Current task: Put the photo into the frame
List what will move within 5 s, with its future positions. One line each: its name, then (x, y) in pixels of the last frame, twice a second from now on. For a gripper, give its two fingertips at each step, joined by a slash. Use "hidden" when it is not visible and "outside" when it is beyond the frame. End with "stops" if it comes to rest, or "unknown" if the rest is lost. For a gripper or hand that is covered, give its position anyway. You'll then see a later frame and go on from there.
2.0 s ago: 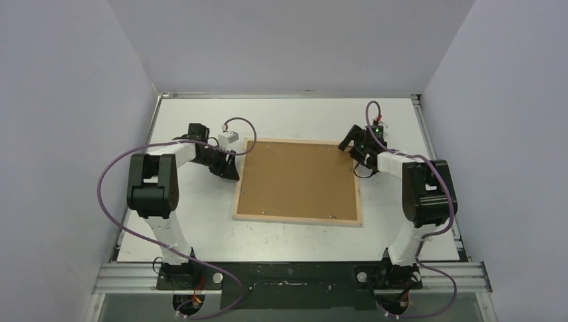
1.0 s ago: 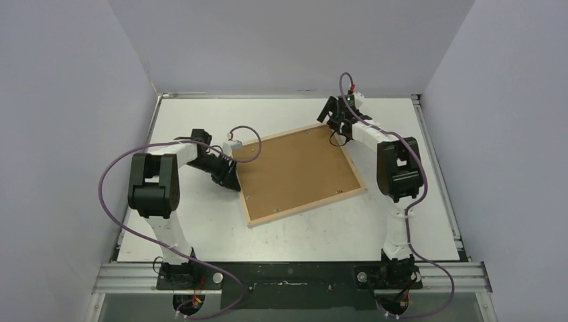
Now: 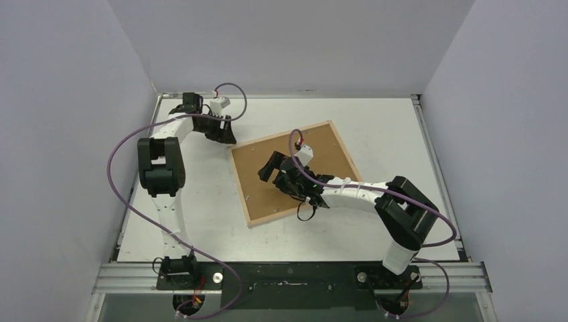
robot's left gripper: (226, 138)/(236, 141) (230, 138)/(235, 140) (232, 143)/(237, 144) (232, 144)/(237, 145) (233, 145)/(237, 146) (233, 145)/(237, 146) (233, 145)/(237, 146) (233, 145)/(236, 147) (233, 146)/(237, 147) (233, 149)/(237, 150) (234, 156)/(238, 157)
robot's right gripper: (259, 172)/(281, 181) (242, 185)/(262, 195) (232, 190)/(251, 200) (230, 192)/(249, 202) (229, 192)/(247, 202) (227, 191)/(246, 201) (227, 190)/(246, 201) (226, 188)/(245, 199) (227, 186)/(246, 196) (258, 160)/(277, 172) (308, 177)/(330, 192)

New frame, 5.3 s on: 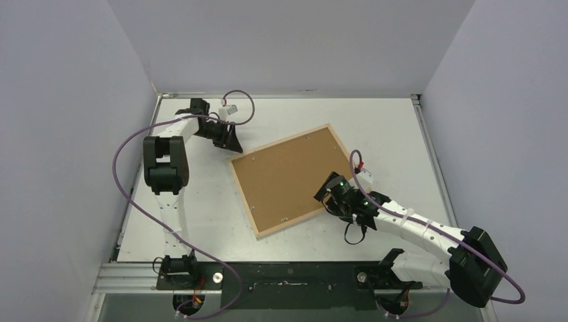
robot's left gripper: (238, 150)/(243, 151) (242, 146)/(245, 147) (240, 151)/(242, 151) (240, 161)/(241, 162) (243, 179)/(244, 180) (245, 186)/(246, 186) stops
robot's right gripper: (318, 194)/(340, 210) (326, 184)/(345, 202) (327, 176)/(345, 193) (334, 159)/(352, 176) (324, 137)/(342, 153) (290, 143)/(308, 152) (261, 170)/(278, 172) (251, 174)/(268, 174) (246, 182)/(262, 181) (242, 186)/(258, 185) (239, 184)/(255, 185)

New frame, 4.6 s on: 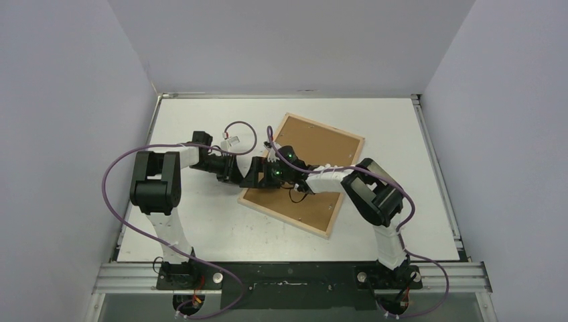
robot's left gripper: (246, 184)/(247, 183) (246, 184)/(247, 184) (246, 184)/(247, 184) (246, 184)/(247, 184) (246, 184)/(247, 184) (246, 184)/(247, 184) (246, 184)/(247, 184) (246, 184)/(247, 184) (246, 184)/(247, 184) (248, 185)/(249, 185) (258, 193)/(259, 192)
robot's right gripper: (240, 185)/(257, 186) (239, 184)/(255, 184) (242, 185)/(258, 184) (250, 183)/(266, 184) (245, 181)/(261, 182) (242, 183)/(258, 183) (241, 181)/(256, 182) (239, 180)/(255, 183) (239, 178)/(255, 182) (247, 179)/(266, 183) (264, 172)/(281, 180)

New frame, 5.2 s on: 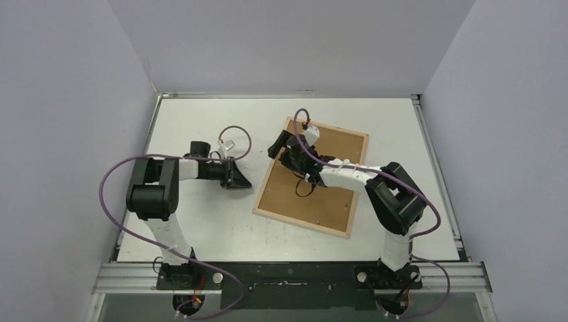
wooden picture frame with brown backing: (314, 174) (314, 174) (314, 174) (311, 175) (303, 177) (297, 179) stops
robot's left gripper: (251, 185)/(251, 184) (220, 160)/(221, 159) (219, 164)/(220, 164) (219, 164)/(220, 163) (219, 165)/(220, 164) (222, 169)/(222, 168) (252, 175)/(253, 174) (254, 180)/(255, 180) stops
robot's right gripper: (269, 151)/(287, 159) (256, 155)/(275, 156) (262, 159)/(278, 159) (268, 161)/(274, 161) (255, 172)/(260, 171) (244, 185)/(262, 174) (267, 184)/(285, 187) (259, 196)/(273, 204) (254, 205)/(266, 214) stops

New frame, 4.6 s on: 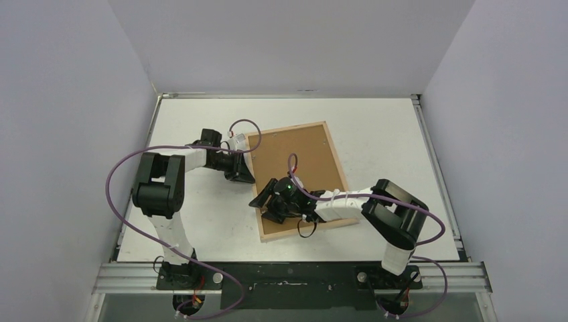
wooden picture frame with brown backing: (297, 179) (297, 179) (296, 177) (296, 175) (296, 175) (296, 175) (296, 175) (296, 175) (297, 179) (298, 187) (300, 195)
robot's left gripper: (254, 181)/(255, 181) (254, 181)/(255, 181) (254, 182)/(255, 182) (254, 184)/(255, 184) (252, 183)/(253, 183) (246, 175)/(248, 175) (210, 156)/(214, 154) (208, 159)/(211, 156) (208, 159)/(211, 156) (207, 159)/(210, 156) (217, 156)/(220, 153)
robot's right gripper: (251, 204)/(263, 215) (249, 204)/(261, 214) (250, 201)/(262, 211) (249, 197)/(260, 206) (257, 189)/(263, 193) (264, 161)/(276, 167) (245, 158)/(257, 158) (244, 167)/(253, 165) (248, 168)/(252, 167) (249, 192)/(253, 189) (244, 205)/(257, 193)

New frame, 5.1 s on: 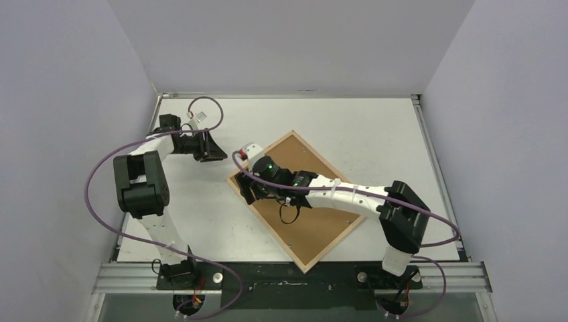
robot's left gripper: (223, 157)/(226, 155) (227, 160)/(229, 158) (231, 169)/(233, 168) (231, 172)/(233, 171) (232, 174)/(233, 173) (232, 174)/(234, 173) (233, 174)/(234, 173) (233, 174)/(234, 173) (234, 174)/(235, 173) (235, 174)/(236, 174) (236, 179)/(237, 179)
robot's right gripper: (243, 192)/(257, 181) (246, 181)/(261, 176) (239, 189)/(251, 188) (241, 194)/(252, 194) (239, 197)/(250, 197) (238, 198)/(249, 199) (237, 195)/(247, 197) (237, 193)/(248, 195) (281, 155)/(300, 160) (310, 136)/(332, 142) (294, 132)/(314, 138)

